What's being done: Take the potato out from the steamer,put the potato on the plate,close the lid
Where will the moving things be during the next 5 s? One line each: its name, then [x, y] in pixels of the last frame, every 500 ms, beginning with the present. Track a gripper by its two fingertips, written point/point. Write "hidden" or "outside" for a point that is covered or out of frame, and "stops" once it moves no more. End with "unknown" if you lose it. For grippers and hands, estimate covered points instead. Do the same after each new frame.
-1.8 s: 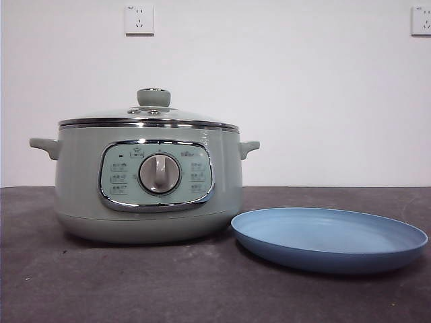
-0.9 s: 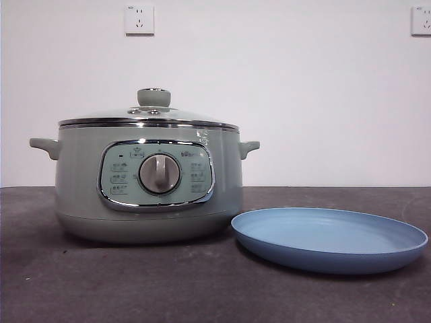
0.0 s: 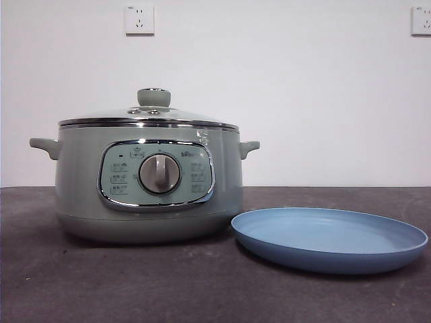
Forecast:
glass steamer lid with knob: [150, 114] [150, 114] [150, 114] [150, 114] [150, 114] [135, 73] hidden hidden hidden hidden hidden
left gripper: outside outside [93, 33]/[129, 20] [138, 88]/[179, 72] [143, 105]/[175, 98] [128, 59]/[155, 53] outside outside outside outside outside
right gripper: outside outside outside outside outside [364, 0]/[398, 13] [269, 0]/[311, 26] [157, 23]/[213, 64] [125, 99]/[188, 123] [125, 146]/[187, 155] [124, 161]/[186, 168]

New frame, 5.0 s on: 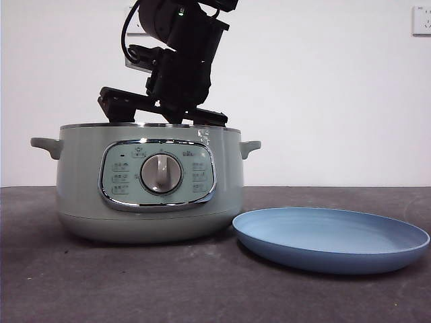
glass steamer lid with knob: hidden hidden hidden hidden hidden hidden hidden hidden [95, 17] [137, 70] [148, 106]
orange-brown potato: hidden hidden hidden [235, 35] [302, 58] [321, 146] [315, 207] [314, 221] stops
left gripper: outside outside outside outside outside outside outside outside outside [128, 50]/[157, 46] [141, 93]/[167, 90]
right gripper: [124, 161]/[186, 168] [132, 148]/[183, 156] [153, 98]/[200, 109] [207, 25]/[259, 37] [273, 49]/[328, 56] [291, 135]/[348, 141] [285, 197]/[341, 199] [284, 204]/[342, 206] [287, 172]/[351, 179] [300, 69]/[362, 90] outside

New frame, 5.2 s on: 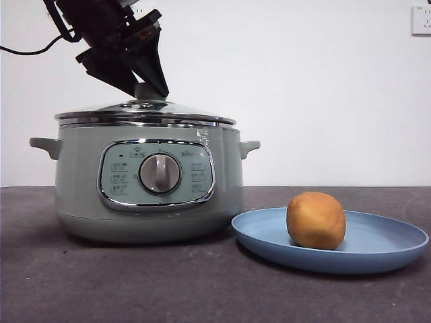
left gripper: [140, 98]/[166, 96] [146, 104]/[172, 100] [142, 84]/[182, 71] outside outside outside outside outside outside outside outside

